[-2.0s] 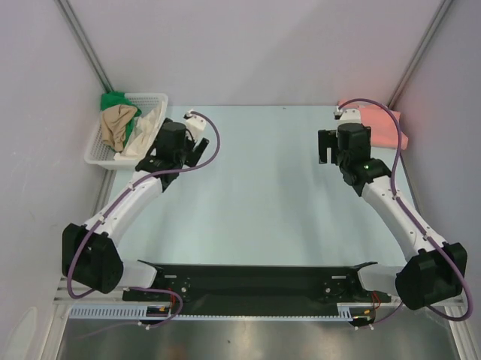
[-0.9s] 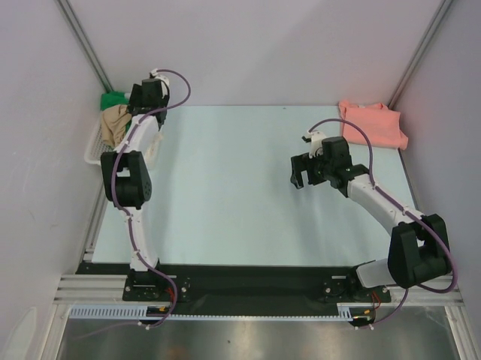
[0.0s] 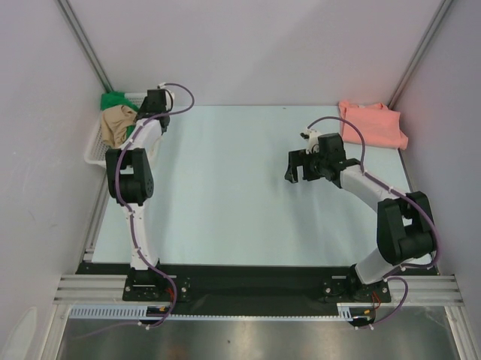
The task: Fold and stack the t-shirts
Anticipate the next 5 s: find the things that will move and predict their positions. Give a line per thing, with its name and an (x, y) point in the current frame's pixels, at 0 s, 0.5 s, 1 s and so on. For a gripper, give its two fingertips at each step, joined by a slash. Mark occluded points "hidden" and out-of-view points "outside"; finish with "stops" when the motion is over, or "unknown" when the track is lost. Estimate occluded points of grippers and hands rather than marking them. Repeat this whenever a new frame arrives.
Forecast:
tan t-shirt: (116, 124) (116, 124) (116, 124) (125, 127) (142, 126) (206, 106) (290, 159) (295, 209) (295, 209) (295, 209) (296, 196)
robot's left gripper: (138, 121)/(149, 126) (137, 124)/(144, 127) (136, 121)/(136, 121) (154, 119)/(154, 119) (161, 98)/(161, 98) (195, 12)/(195, 12) (227, 83)/(246, 97) (208, 167)/(224, 185) (215, 157)/(229, 171) (215, 149)/(230, 163) (209, 145)/(225, 158)
robot's right gripper: (285, 177)/(306, 173) (284, 175)/(304, 170) (286, 179)/(306, 174) (290, 176)/(310, 168) (303, 180)/(324, 171) (311, 178)/(334, 170) (318, 178)/(342, 171) (312, 201)/(331, 192) (320, 210)/(339, 202) (319, 207)/(333, 202) (324, 187)/(324, 187)

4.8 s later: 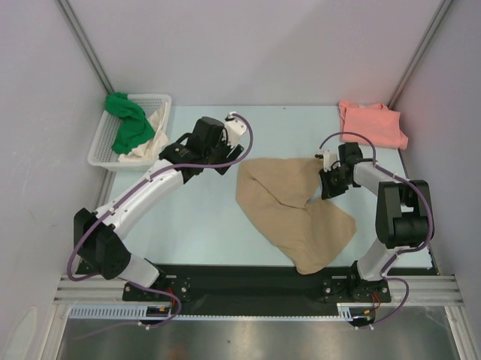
tan t-shirt: (295, 209) (297, 171) (290, 182) (293, 196) (294, 198) (294, 198) (294, 195) (280, 169) (269, 160) (268, 172) (268, 172)
robot's left gripper: (211, 147)/(227, 161) (202, 126)/(221, 138) (203, 116)/(223, 128) (242, 115)/(256, 127) (251, 144)/(262, 155) (256, 156)/(264, 164) (259, 169)/(259, 169) (236, 114)/(236, 114) (220, 165)/(229, 176) (227, 143)/(235, 150) (220, 148)/(228, 155)
robot's right gripper: (323, 197)/(323, 197) (333, 110)/(333, 110) (320, 175)/(327, 168) (315, 168)/(330, 163) (314, 185)/(326, 183) (313, 181)/(318, 180) (319, 176)/(320, 176) (325, 127)/(326, 127) (308, 178)/(319, 173) (309, 156)/(318, 153) (299, 139)/(310, 135)

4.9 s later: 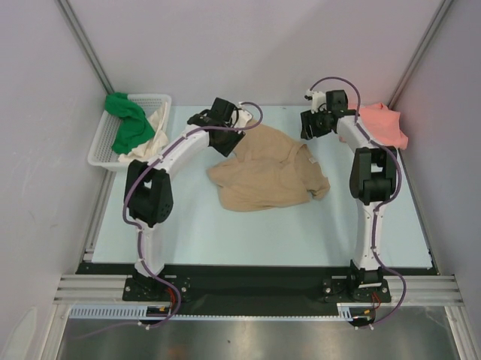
tan t-shirt: (268, 172) (268, 172) (272, 172) (278, 172) (278, 171) (284, 164) (287, 162) (280, 172) (278, 175) stops
robot's left gripper: (221, 146)/(229, 153) (212, 155)/(221, 162) (214, 153)/(225, 160) (227, 158)/(236, 164) (233, 158)/(233, 158) (225, 119)/(225, 119) (197, 100)/(197, 100) (229, 108)/(243, 121) (220, 136)/(229, 144) (193, 149)/(202, 154) (195, 151)/(201, 155)
robot's right gripper: (301, 137)/(312, 133) (299, 145)/(301, 145) (322, 154)/(322, 154) (318, 160)/(318, 160) (320, 160)/(320, 160) (334, 156)/(334, 156) (345, 155)/(345, 155) (343, 159)/(343, 159) (339, 157)/(339, 157) (338, 158)/(338, 158) (334, 159)/(334, 159)

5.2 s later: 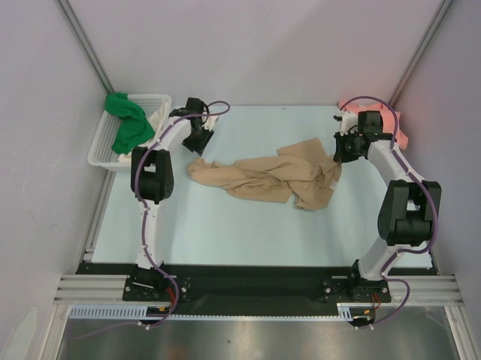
tan t-shirt: (276, 175) (276, 175) (276, 175) (276, 175) (277, 175) (277, 175) (277, 175) (278, 175) (286, 152) (307, 141) (296, 162)
robot's left gripper: (194, 152)/(201, 155) (194, 156)/(201, 160) (198, 161)/(198, 161) (193, 154)/(193, 154) (201, 149)/(201, 149) (202, 159)/(202, 159) (208, 163)/(208, 163) (208, 160)/(208, 160) (211, 111)/(211, 111) (176, 85)/(176, 85) (156, 116)/(156, 116)
robot's right gripper: (335, 159)/(335, 159) (335, 161)/(335, 161) (335, 162)/(335, 162) (338, 180)/(341, 179) (329, 141)/(337, 138) (319, 143)/(325, 141) (310, 141)/(316, 139) (314, 140)/(314, 140) (353, 91)/(353, 91) (415, 79)/(415, 79) (431, 103)/(431, 103)

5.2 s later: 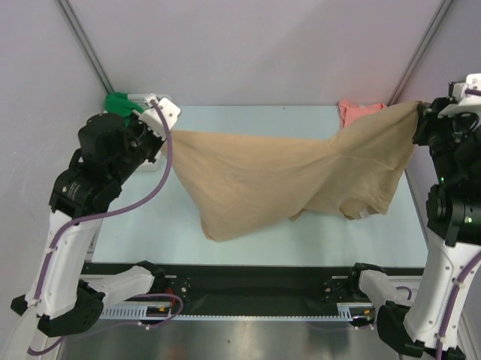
tan t-shirt: (292, 169) (284, 154) (295, 128) (282, 172) (265, 206) (264, 204) (263, 198) (260, 187) (263, 173) (269, 158) (272, 149)
robot's left gripper: (160, 126)/(160, 126) (174, 94)/(174, 94) (113, 92)/(113, 92) (145, 90)/(145, 90) (183, 143)/(183, 143) (183, 130)/(183, 130) (185, 135)/(185, 135) (183, 127)/(183, 127) (182, 113)/(182, 113) (193, 95)/(193, 95) (140, 77)/(140, 77)
robot's right gripper: (423, 102)/(423, 102) (402, 74)/(402, 74) (475, 70)/(475, 70) (439, 58)/(439, 58) (360, 128)/(360, 128) (348, 123)/(348, 123) (343, 113)/(343, 113) (329, 110)/(329, 110) (338, 99)/(338, 99) (371, 78)/(371, 78) (419, 76)/(419, 76)

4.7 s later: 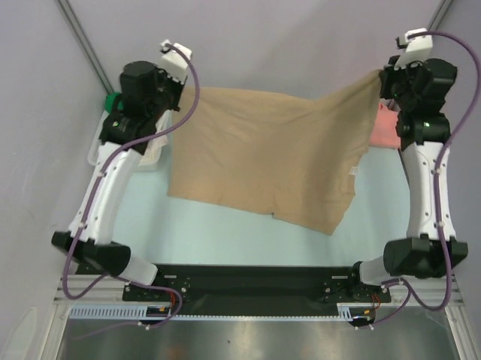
tan t-shirt: (273, 152) (271, 146) (284, 150) (264, 144) (292, 117) (281, 166) (274, 206) (269, 219) (267, 187) (264, 185) (263, 182)
robot's left gripper: (178, 84)/(178, 84) (124, 83)/(124, 83) (60, 61)/(60, 61) (96, 53)/(96, 53) (76, 64)/(76, 64) (43, 58)/(43, 58) (170, 109)/(170, 109) (192, 154)/(192, 154) (189, 122)/(189, 122) (182, 118)/(182, 118) (180, 115)/(180, 115)
robot's right gripper: (383, 72)/(383, 72) (447, 88)/(447, 88) outside (463, 42)/(463, 42) outside outside (384, 88)/(384, 88) (330, 128)/(330, 128) (326, 100)/(326, 100) (321, 104)/(321, 104) (320, 95)/(320, 95)

